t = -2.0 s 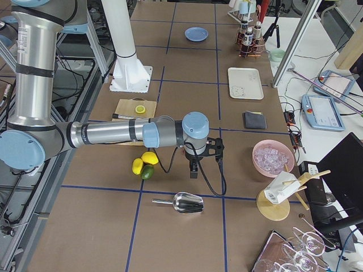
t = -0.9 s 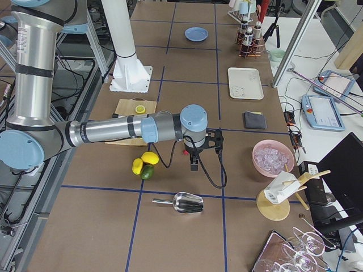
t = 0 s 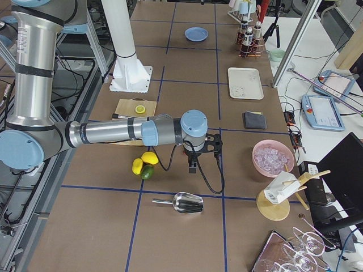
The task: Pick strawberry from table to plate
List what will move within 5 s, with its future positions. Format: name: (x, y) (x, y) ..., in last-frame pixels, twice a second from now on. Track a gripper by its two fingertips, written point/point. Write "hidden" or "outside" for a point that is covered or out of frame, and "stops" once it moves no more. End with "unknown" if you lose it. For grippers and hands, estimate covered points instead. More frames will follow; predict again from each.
blue plate: (196, 34) (196, 34) (196, 34) (195, 35) (194, 36) (194, 45) (194, 58) (193, 70) (190, 78) stops
robot's left gripper: (206, 2)/(202, 5) (202, 20)/(199, 23) (198, 28)/(196, 32) (197, 30)/(195, 34) (196, 32)/(196, 33) (198, 35)/(198, 35) (198, 56)/(198, 56) (192, 68)/(191, 68) (191, 72)/(191, 72) stops
robot's right gripper: (193, 150)/(193, 169) (193, 148)/(193, 167) (192, 147)/(192, 166) (192, 147)/(192, 166) (192, 145)/(192, 164) (192, 141)/(192, 160) stops

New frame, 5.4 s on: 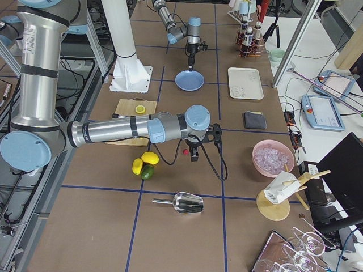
red strawberry: (185, 152) hidden hidden hidden hidden hidden hidden hidden (190, 79) stops
robot's left gripper: (190, 72)/(190, 73) (190, 68)/(189, 68) (190, 67)/(189, 68) (190, 67)/(189, 68) (190, 66)/(189, 67) (189, 65)/(189, 66) (189, 59)/(188, 59) (190, 55)/(189, 55) stops
robot's right gripper: (192, 138)/(193, 156) (193, 137)/(193, 153) (189, 141)/(189, 155) (186, 144)/(187, 158) (185, 149)/(185, 156) (187, 131)/(187, 136) (189, 94)/(188, 98) (188, 79)/(186, 82) (189, 79)/(187, 82) stops

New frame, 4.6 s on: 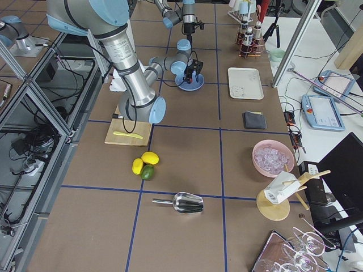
robot's left gripper: (189, 54)/(189, 54) (189, 54)/(189, 54) (190, 53)/(190, 53) (195, 49)/(195, 50) (200, 37)/(199, 40) (202, 21)/(198, 24) (200, 8)/(195, 11) outside/(195, 1) outside stops
robot's right gripper: (190, 80)/(188, 83) (192, 77)/(189, 84) (192, 75)/(187, 85) (191, 87)/(187, 97) (190, 109)/(188, 121) (192, 135)/(192, 151) (191, 164)/(193, 184) (191, 169)/(192, 190) (190, 171)/(191, 191) stops

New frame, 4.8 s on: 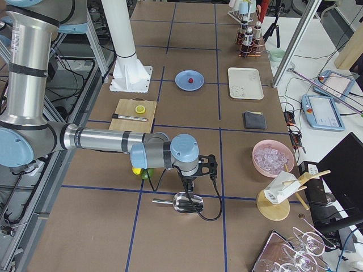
robot's right gripper: (189, 172)/(190, 192) (189, 171)/(191, 192) (189, 171)/(191, 191) (190, 171)/(191, 191) (190, 169)/(191, 189) (190, 163)/(192, 182) (187, 158)/(190, 176) stops

